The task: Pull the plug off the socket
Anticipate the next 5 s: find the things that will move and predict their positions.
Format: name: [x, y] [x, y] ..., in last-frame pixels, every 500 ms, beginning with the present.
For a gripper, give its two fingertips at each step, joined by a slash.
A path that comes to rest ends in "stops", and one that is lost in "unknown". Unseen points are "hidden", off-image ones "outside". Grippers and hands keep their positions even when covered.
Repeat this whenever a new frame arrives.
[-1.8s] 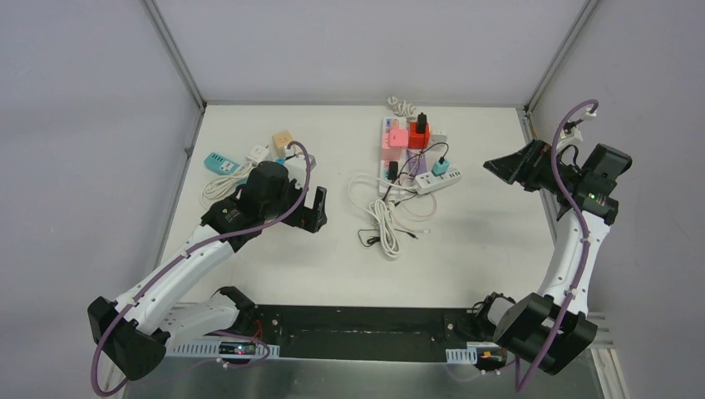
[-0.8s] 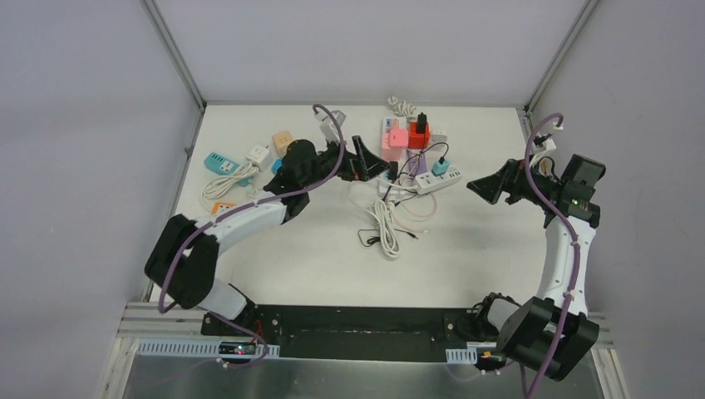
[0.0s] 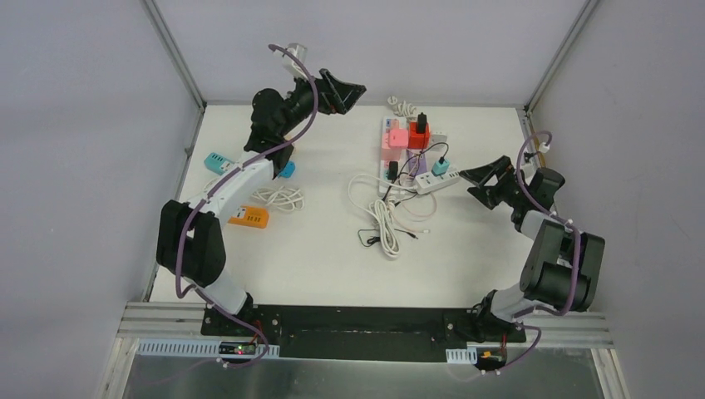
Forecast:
robot's left gripper: [343, 74]/[365, 87] [327, 92]/[350, 102] stops
robot's right gripper: [460, 172]/[468, 187] [449, 167]/[452, 186] [443, 167]/[444, 186] [442, 165]/[442, 184] [437, 167]/[438, 186] [427, 175]/[431, 193] [428, 171]/[431, 186] [439, 169]/[442, 183] [439, 175]/[440, 180] [444, 171]/[445, 177] [446, 170]/[446, 175]

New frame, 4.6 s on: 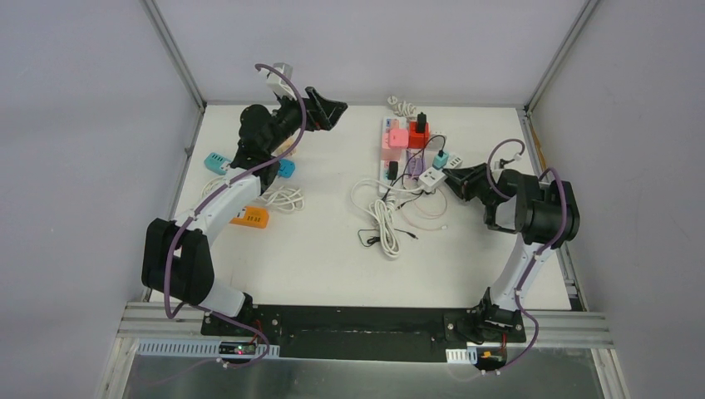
white power strip: [441, 173] [442, 171] [439, 177] [418, 200] [413, 215] stops
teal plug with black cord: [439, 160] [439, 161] [437, 168] [413, 191] [412, 207] [414, 213] [413, 213] [413, 213] [413, 213] hidden hidden
robot's left gripper: [323, 92]/[347, 103] [323, 93]/[347, 104] [323, 93]/[347, 105] [343, 105]/[363, 120] [376, 189]/[391, 209] [377, 210]/[392, 231] [377, 205]/[391, 230] [376, 193]/[393, 216] [376, 200]/[393, 222] stops
robot's right gripper: [445, 170]/[445, 175] [446, 170]/[447, 175] [443, 178]/[444, 183] [422, 197]/[424, 202] [412, 220]/[420, 231] [422, 212]/[435, 221] [438, 203]/[453, 185] [433, 214]/[449, 197] [419, 224]/[436, 204] [402, 225]/[418, 210] [407, 218]/[415, 211]

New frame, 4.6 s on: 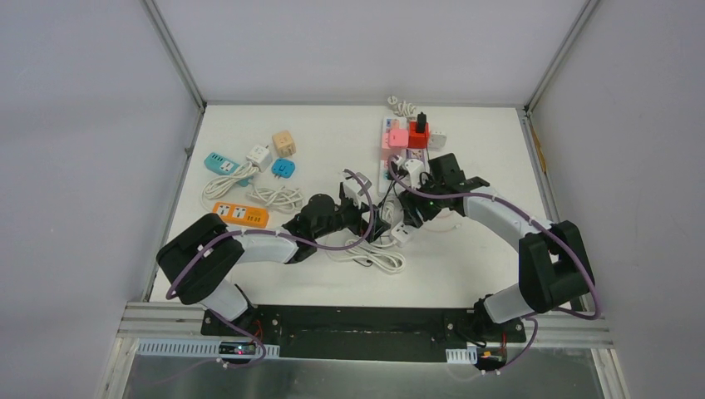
teal plug with black cord: hidden hidden hidden hidden [421, 208] [421, 207] [420, 206] [419, 205] [425, 203] [428, 206] [434, 201]
robot's left gripper: [375, 200]/[392, 223] [381, 207]/[395, 230] [383, 209]/[400, 225] [387, 215]/[401, 220] [391, 215]/[404, 217] [396, 219]/[409, 219] [400, 219]/[411, 218] [403, 218]/[413, 217] [399, 202]/[412, 207] [378, 199]/[393, 215] [355, 157]/[380, 178]
robot's right gripper: [405, 222]/[417, 210] [407, 218]/[415, 211] [406, 218]/[414, 211] [409, 217]/[417, 210] [416, 214]/[425, 208] [418, 211]/[427, 204] [418, 209]/[427, 202] [412, 211]/[419, 204] [422, 208]/[428, 201] [425, 213]/[430, 205] [431, 209]/[436, 200]

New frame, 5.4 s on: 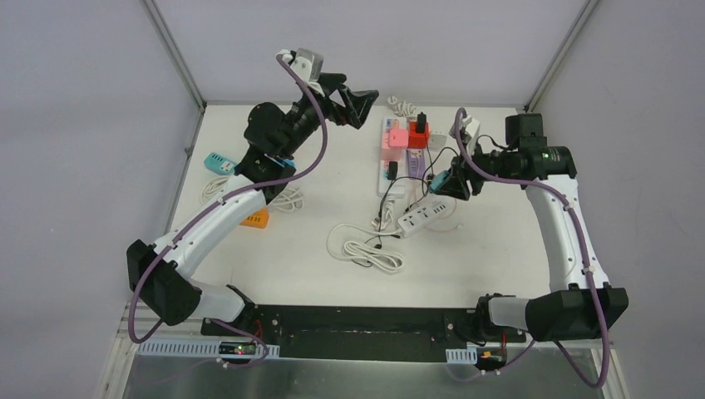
teal plug with black cord: [441, 182] [452, 163] [468, 128] [491, 87] hidden hidden [480, 163] [465, 159] [460, 157] stops
robot's left gripper: [345, 65]/[376, 88] [346, 98]/[373, 119] [342, 101]/[368, 122] [365, 121]/[380, 148] [361, 125]/[375, 156] [361, 127]/[375, 158] [362, 133]/[373, 165] [362, 137]/[371, 170] [362, 137]/[371, 171] stops
robot's right gripper: [437, 190]/[442, 180] [450, 180]/[456, 169] [465, 132]/[475, 121] [488, 95]/[503, 84] [516, 126]/[532, 121] [490, 141]/[501, 140] [474, 165]/[485, 165] [471, 166]/[492, 166] [474, 164]/[500, 163] [463, 177]/[485, 169] [437, 211]/[446, 188]

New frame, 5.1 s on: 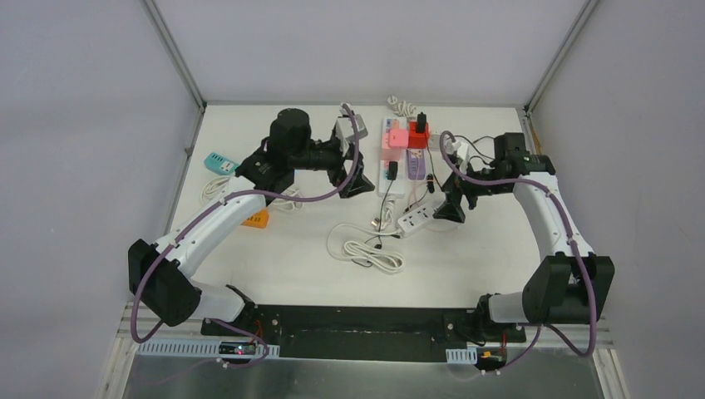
white power strip: [423, 216] [423, 216] [423, 216] [423, 216] [423, 218] [425, 224] [432, 215] [457, 202] [490, 177] [517, 144] [557, 117]
robot's left gripper: [371, 148]/[379, 182] [388, 177]/[388, 214] [389, 174]/[389, 211] [384, 174]/[385, 210] [380, 173]/[382, 210] [381, 172]/[382, 210] [381, 172]/[382, 210] [381, 175]/[381, 212] [382, 177]/[382, 214] stops
robot's right gripper: [433, 215]/[441, 190] [430, 224]/[434, 197] [428, 230]/[430, 203] [417, 233]/[415, 205] [415, 233]/[412, 210] [415, 231]/[413, 217] [422, 218]/[420, 203] [446, 210]/[446, 192] [475, 182]/[482, 164] [497, 145]/[512, 128] [537, 110]/[561, 96]

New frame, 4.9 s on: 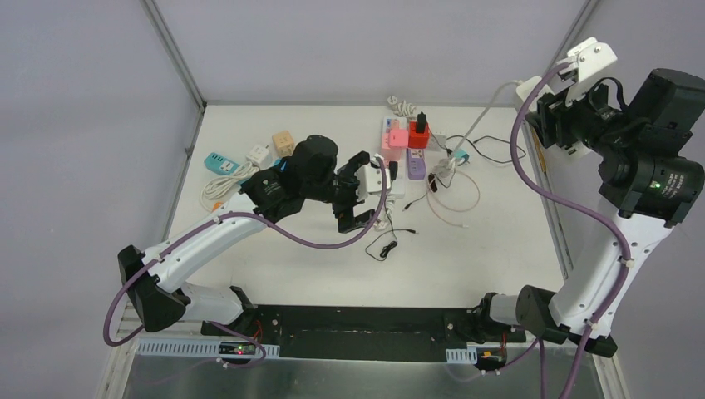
white power strip: [554, 118] [576, 114] [567, 144] [536, 171] [515, 179] [510, 181] [496, 195] [489, 202] stops
robot's left gripper: [380, 179]/[379, 217] [380, 180]/[379, 218] [379, 180]/[378, 219] [379, 180]/[378, 218] [378, 179]/[377, 217] [378, 178]/[377, 216] [378, 178]/[377, 216] [379, 180]/[378, 218] [390, 182]/[388, 218] stops
robot's right gripper: [531, 114]/[554, 100] [560, 107]/[586, 97] [559, 134]/[582, 128] [518, 174]/[534, 171] [490, 184]/[503, 181] [489, 185]/[503, 182] [484, 192]/[505, 187] [484, 187]/[511, 180] [463, 186]/[484, 171] [454, 196]/[471, 179] [452, 197]/[468, 180]

